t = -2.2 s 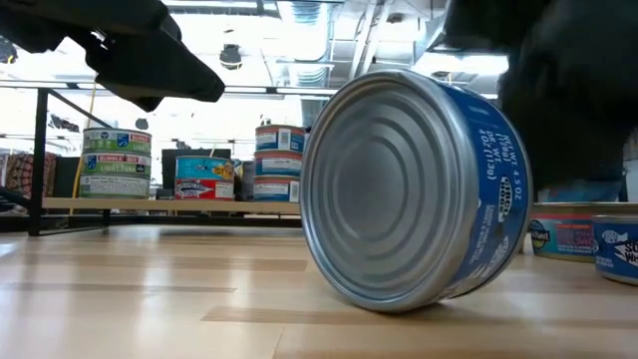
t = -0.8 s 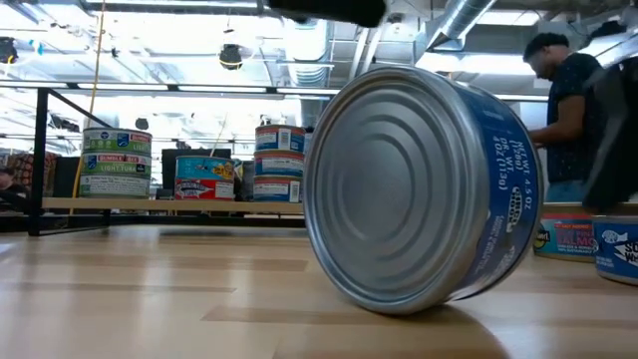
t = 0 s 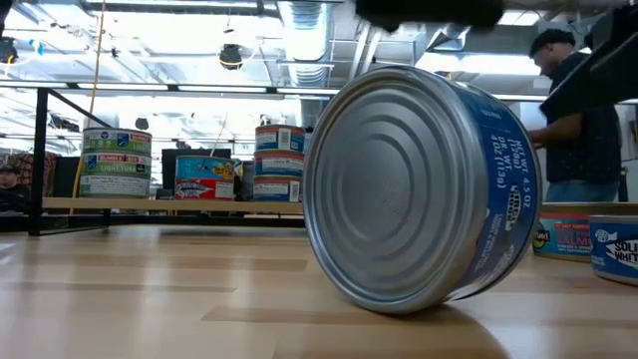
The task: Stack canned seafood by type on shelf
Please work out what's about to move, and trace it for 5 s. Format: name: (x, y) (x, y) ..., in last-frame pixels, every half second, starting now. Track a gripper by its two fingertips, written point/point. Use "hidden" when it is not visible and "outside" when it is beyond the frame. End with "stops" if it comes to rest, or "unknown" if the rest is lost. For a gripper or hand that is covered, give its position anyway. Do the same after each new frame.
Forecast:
blue tuna can: (423, 190) (423, 190) (415, 188) (312, 133) (238, 108) (224, 124) (209, 141) (207, 140) (205, 140) stops
robot's left gripper: outside (478, 66)/(404, 22) (425, 152)/(360, 154) (329, 83)/(307, 84) (222, 86)/(216, 99) (216, 117)/(209, 130) (216, 134)/(208, 148) (217, 129)/(201, 152) (210, 129)/(192, 148) (206, 130)/(187, 146) (203, 132)/(182, 145)
robot's right gripper: (597, 86)/(543, 114) (606, 79)/(549, 110) (597, 107)/(549, 130) (595, 103)/(548, 128) (590, 97)/(545, 124) (561, 102)/(528, 126) stops

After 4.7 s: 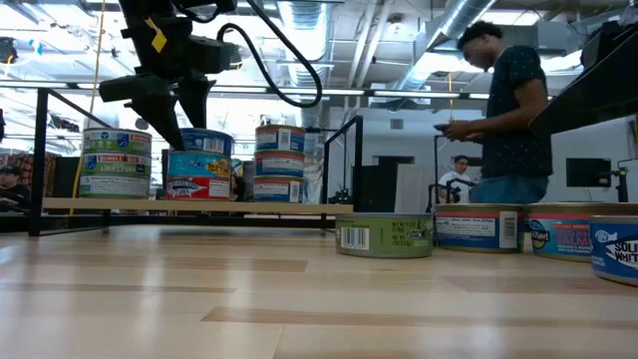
green tuna can: (384, 235) (384, 235) (384, 235) (384, 235) (384, 235) (384, 235) (384, 235) (380, 235) (381, 231) (399, 212) (389, 212)
robot's left gripper: (201, 134)/(180, 148) (204, 127)/(186, 139) (211, 139)/(197, 150) (210, 145)/(193, 162) (241, 116)/(226, 119) (281, 140)/(270, 155) (304, 144)/(305, 156) (311, 145)/(316, 151) (313, 144)/(318, 149) (312, 145)/(318, 149) (335, 130)/(341, 115)
robot's right gripper: (562, 103)/(529, 126) (558, 104)/(526, 127) (549, 105)/(521, 128) (551, 105)/(522, 127) (523, 90)/(500, 116) (415, 176)/(415, 175) (409, 203)/(409, 194) (422, 220)/(420, 213) (405, 213)/(407, 206) (443, 249)/(441, 239) (440, 243)/(438, 235)

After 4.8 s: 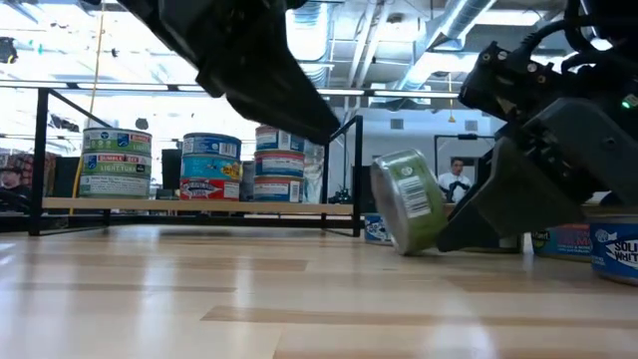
green tuna can: (410, 201) (359, 227) (339, 237) (339, 237) (332, 237) (329, 234) (338, 223) (352, 208) (348, 201) (330, 200) (308, 180)
robot's left gripper: (324, 140)/(332, 131) (334, 132)/(341, 125) (301, 168)/(292, 168) (320, 139)/(316, 139) (321, 143)/(321, 140) (319, 145)/(320, 143) (314, 152)/(314, 147) (318, 147)/(322, 138) (313, 154)/(325, 140) (320, 168)/(332, 152) (321, 168)/(319, 166)
robot's right gripper: (439, 244)/(438, 236) (427, 227)/(430, 221) (401, 180)/(410, 183) (382, 192)/(394, 193) (388, 200)/(399, 199) (375, 219)/(389, 215) (392, 242)/(402, 233) (391, 241)/(402, 233) (390, 241)/(398, 232) (372, 234)/(382, 227) (378, 208)/(385, 205)

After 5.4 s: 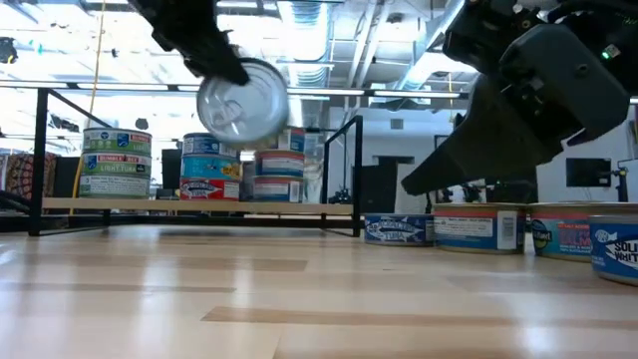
green tuna can: (243, 104) (221, 88) (219, 104) (217, 109) (217, 116) (217, 122) stops
robot's left gripper: (262, 103)/(257, 95) (220, 76)/(223, 66) (218, 110)/(223, 99) (210, 116)/(214, 103) (216, 127)/(220, 110) (217, 124)/(222, 104) (221, 75)/(219, 59) (197, 67)/(174, 50) (194, 109)/(150, 97) (241, 152)/(221, 144) (241, 150)/(227, 143)
robot's right gripper: (408, 190)/(410, 190) (407, 191)/(410, 192) (407, 188)/(409, 190) (407, 187)/(409, 188) (407, 187)/(409, 189) (406, 187)/(408, 188) (413, 193)/(414, 193) (396, 179)/(402, 184) (417, 160)/(419, 170) (396, 184)/(406, 182) (391, 192)/(403, 184)

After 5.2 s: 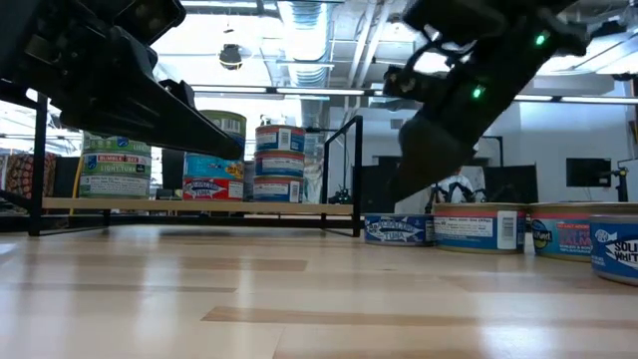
blue albacore tuna can: (401, 229) (401, 229) (401, 229) (401, 229) (402, 229) (402, 229) (402, 229) (401, 229) (392, 231) (379, 234) (374, 235)
robot's left gripper: (241, 151)/(226, 144) (237, 158)/(223, 153) (237, 158)/(223, 152) (238, 157)/(224, 151) (232, 125)/(217, 110) (224, 88)/(208, 61) (225, 92)/(210, 65) (227, 69)/(207, 31) (224, 74)/(203, 37) (221, 79)/(199, 44) (228, 91)/(209, 54)
robot's right gripper: (390, 196)/(402, 185) (385, 215)/(395, 197) (382, 214)/(387, 198) (363, 234)/(371, 217) (368, 218)/(380, 203) (381, 189)/(392, 175) (403, 197)/(412, 181) (402, 212)/(409, 193) (404, 252)/(401, 225) (367, 197)/(351, 181) (384, 203)/(378, 191)

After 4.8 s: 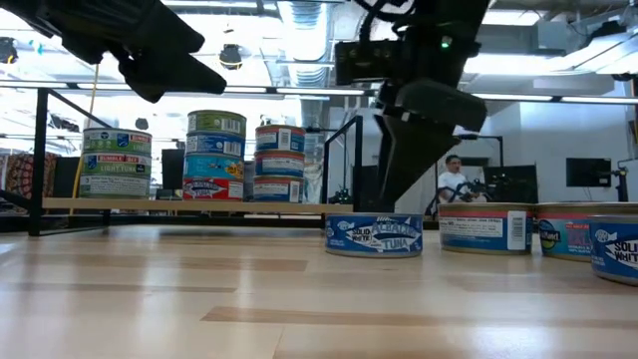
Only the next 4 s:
blue albacore tuna can: (374, 235) (373, 235) (373, 235) (370, 234) (369, 234) (367, 234) (364, 234) (358, 234) (322, 237)
robot's left gripper: (223, 82)/(203, 46) (248, 128)/(231, 104) (264, 125)/(254, 103) (276, 125)/(271, 105) (275, 126)/(269, 103) stops
robot's right gripper: (396, 204)/(386, 188) (388, 195)/(381, 184) (414, 200)/(406, 181) (404, 197)/(404, 178) (410, 221)/(412, 204) (430, 237)/(430, 219) (379, 184)/(391, 181) (388, 249)/(399, 233) (345, 219)/(349, 216)

